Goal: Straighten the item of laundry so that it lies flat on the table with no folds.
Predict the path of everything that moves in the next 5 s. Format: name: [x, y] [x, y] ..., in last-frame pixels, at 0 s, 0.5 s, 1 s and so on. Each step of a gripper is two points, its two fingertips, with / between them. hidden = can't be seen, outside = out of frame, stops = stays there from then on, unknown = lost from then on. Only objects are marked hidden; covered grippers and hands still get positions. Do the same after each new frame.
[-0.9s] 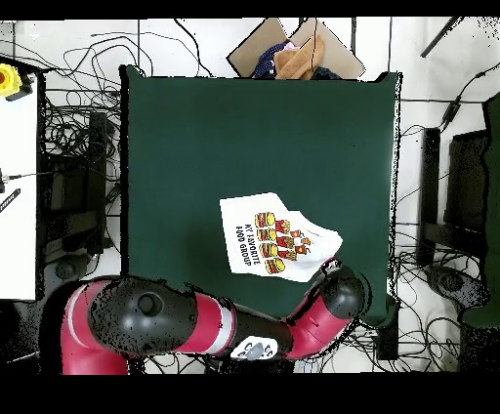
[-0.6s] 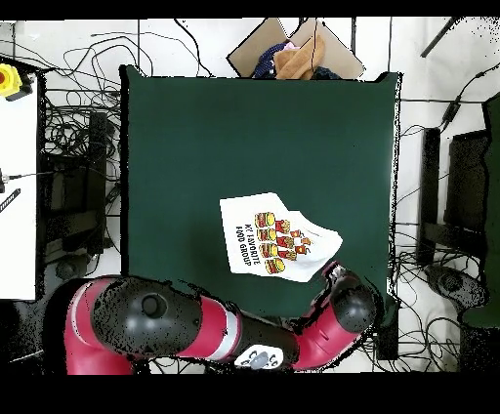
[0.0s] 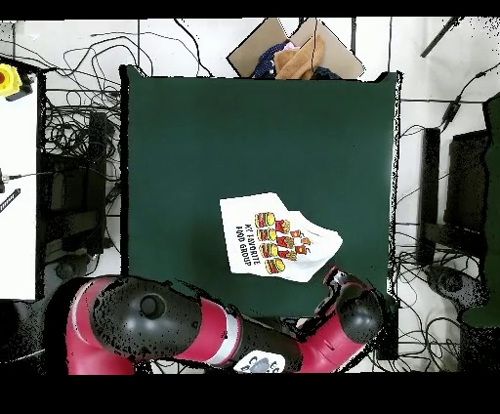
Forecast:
white printed shirt: [274, 237] [274, 237] [274, 237] [274, 237] [273, 237] [273, 237] [273, 237] [274, 238] [283, 243] [297, 251] [305, 256]
gripper: [340, 269]/[352, 276] [347, 268]/[359, 275] [344, 253]/[356, 261] [328, 248]/[340, 254] [321, 243]/[332, 249] [325, 243]/[325, 243] [325, 243]/[325, 243] [329, 246]/[329, 246] [335, 261]/[335, 261] [349, 276]/[349, 276] [357, 280]/[357, 280]

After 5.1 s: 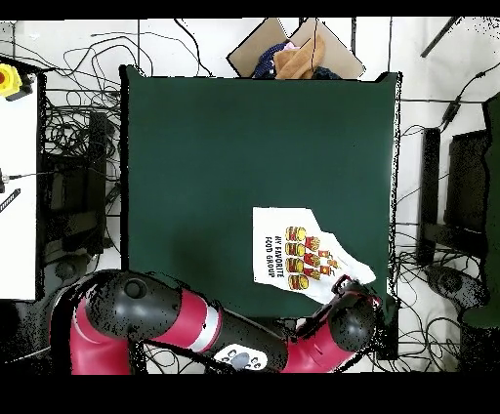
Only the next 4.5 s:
white printed shirt: [306, 256] [307, 254] [294, 251] [274, 255] [246, 257] [221, 251] [172, 242] stops
gripper: [357, 281]/[357, 281] [360, 283]/[360, 283] [322, 280]/[322, 280] [271, 285]/[271, 285] [225, 283]/[225, 283] [189, 269]/[189, 269] [132, 260]/[132, 260] [79, 263]/[79, 263] [132, 269]/[132, 269] [259, 241]/[259, 241]

